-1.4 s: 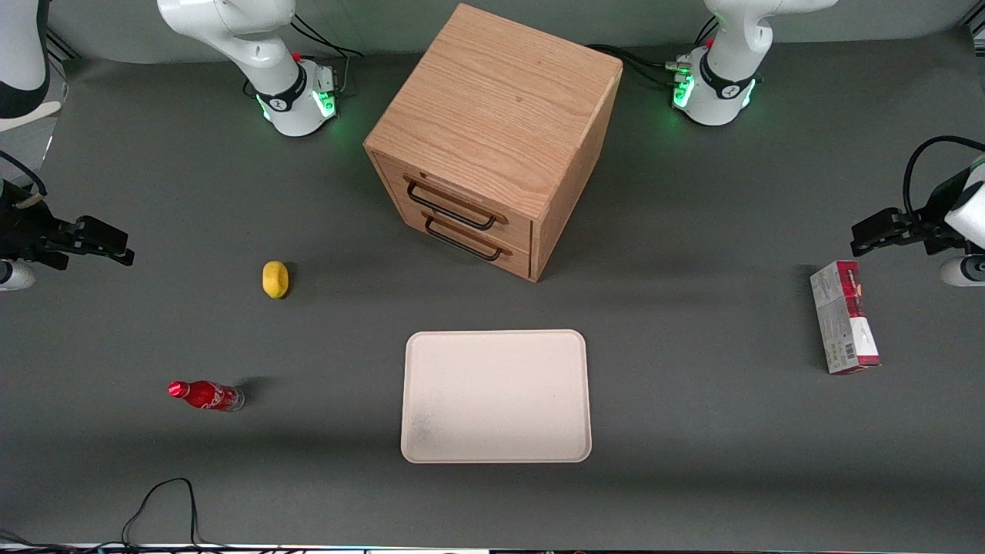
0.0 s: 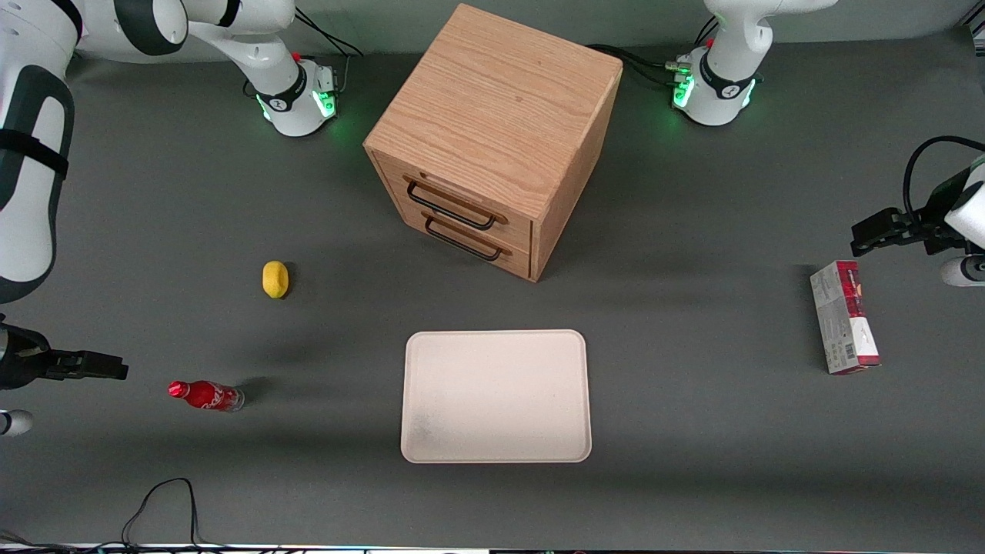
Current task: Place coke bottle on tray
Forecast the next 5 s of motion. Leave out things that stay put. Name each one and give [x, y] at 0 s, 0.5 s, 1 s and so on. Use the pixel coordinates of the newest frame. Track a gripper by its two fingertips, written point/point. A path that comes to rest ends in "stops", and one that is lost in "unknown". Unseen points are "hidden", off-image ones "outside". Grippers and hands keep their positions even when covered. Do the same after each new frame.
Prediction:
red coke bottle: [211, 396] [211, 396] [211, 396] [211, 396] [211, 396] [208, 396] [154, 359] [157, 337] [283, 357] [371, 349] [411, 372]
gripper: [68, 373]/[124, 373] [126, 390]/[176, 385] [159, 401]/[206, 396] [163, 393]/[208, 390] [170, 394]/[201, 391] [179, 394]/[194, 392] [121, 367]/[139, 364] [59, 307]/[81, 303] [245, 353]/[266, 344] [369, 328]/[387, 317] [390, 355]/[407, 345]

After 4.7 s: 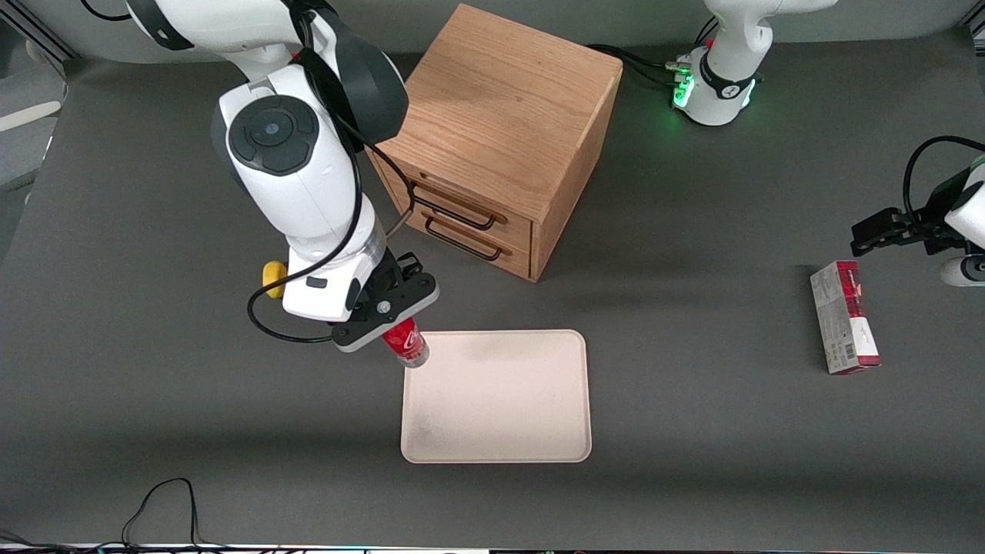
red coke bottle: [403, 339] [417, 400] [425, 411] [425, 415] [420, 408] [417, 402] [417, 407] stops
gripper: [381, 324]/[399, 313] [396, 388]/[412, 378] [406, 401]/[421, 392] [406, 405]/[420, 397] [397, 407]/[412, 399] [397, 395]/[411, 387] [389, 407]/[404, 399] [401, 402]/[416, 393] [394, 404]/[415, 393] [378, 409]/[422, 385] [321, 356]/[375, 330]

